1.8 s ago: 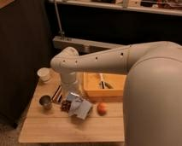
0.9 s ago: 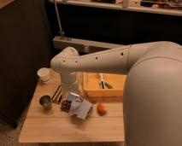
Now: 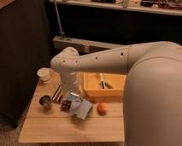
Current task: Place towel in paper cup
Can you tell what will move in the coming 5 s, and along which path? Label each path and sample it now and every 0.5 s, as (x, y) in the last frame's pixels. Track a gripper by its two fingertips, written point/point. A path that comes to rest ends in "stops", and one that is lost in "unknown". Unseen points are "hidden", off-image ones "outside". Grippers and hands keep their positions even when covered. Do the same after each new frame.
gray towel: (80, 108) (80, 108) (80, 108) (80, 108) (80, 109) (80, 110) (80, 108) (73, 101) (63, 90) (53, 77) (50, 73)
robot's right gripper: (63, 96)/(81, 94) (64, 97)/(81, 95) (71, 99)/(89, 99) (73, 99)/(90, 100) (74, 103)/(90, 105) (80, 104)/(85, 106) (80, 102)/(82, 103) (76, 98)/(77, 98) (65, 85)/(67, 85) (52, 69)/(53, 69) (51, 69)/(53, 69)

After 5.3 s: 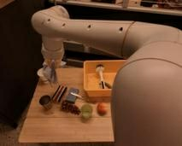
gray towel: (51, 72) (51, 62) (45, 63) (43, 65) (41, 68) (38, 70) (36, 71) (34, 70) (34, 69) (37, 70) (38, 71)
robot's right gripper: (53, 67)/(55, 67) (55, 59)/(56, 60) (49, 59)/(50, 60) (42, 62)/(44, 63) (41, 64)/(42, 64) (41, 65)/(42, 66) (39, 67)/(40, 67) (35, 66)/(36, 67) (37, 65)/(38, 65) (38, 66)/(40, 66) (39, 67)/(40, 67)

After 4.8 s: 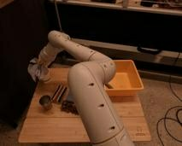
gray towel: (38, 70) (38, 71) (38, 72) (38, 73) (39, 74) (39, 75) (40, 75) (39, 75) (38, 77) stops
robot's right gripper: (39, 67)/(40, 67) (38, 68)/(40, 69) (39, 68)/(40, 69) (39, 70)/(40, 71) (40, 71)/(41, 72) (42, 73)/(43, 73) (43, 73)/(44, 74) (41, 73)/(43, 73) (40, 76)/(41, 77) stops

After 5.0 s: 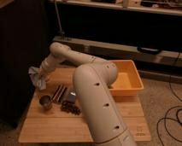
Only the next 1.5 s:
robot's right gripper: (39, 77)/(41, 77) (35, 75)/(46, 78) (33, 74)/(49, 79) (33, 74)/(50, 80)

